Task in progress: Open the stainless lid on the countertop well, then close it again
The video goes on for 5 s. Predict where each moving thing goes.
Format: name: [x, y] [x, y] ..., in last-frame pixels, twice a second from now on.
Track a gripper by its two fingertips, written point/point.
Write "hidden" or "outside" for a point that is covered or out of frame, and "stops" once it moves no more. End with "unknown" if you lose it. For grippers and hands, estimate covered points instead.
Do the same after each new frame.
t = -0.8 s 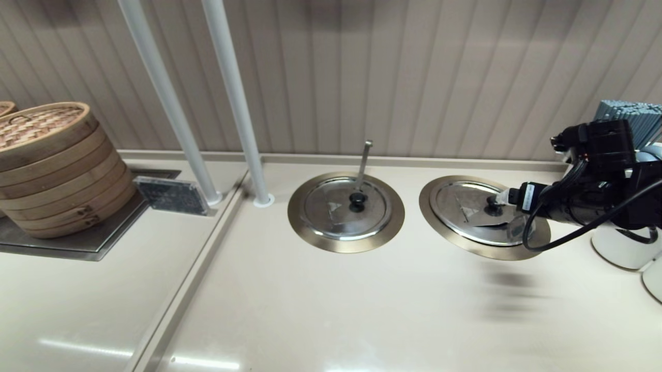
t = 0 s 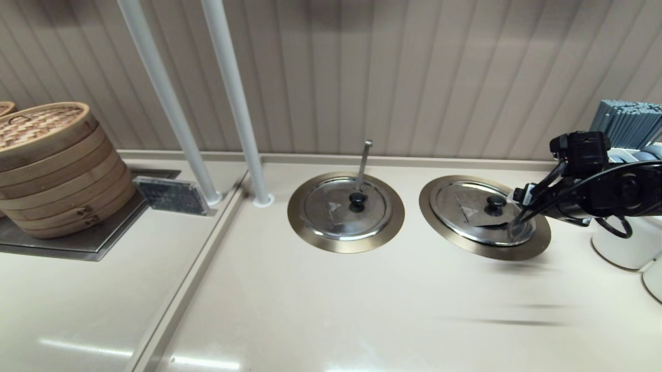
robot's right gripper: [510, 201]/[561, 217] [498, 194]/[544, 208] [493, 183]/[536, 196] [484, 180]/[526, 192] [474, 180]/[514, 190] [467, 182]/[506, 191] [468, 190]/[509, 200] [484, 196]/[530, 208] [530, 212]/[551, 218] [633, 241]/[634, 242] outside

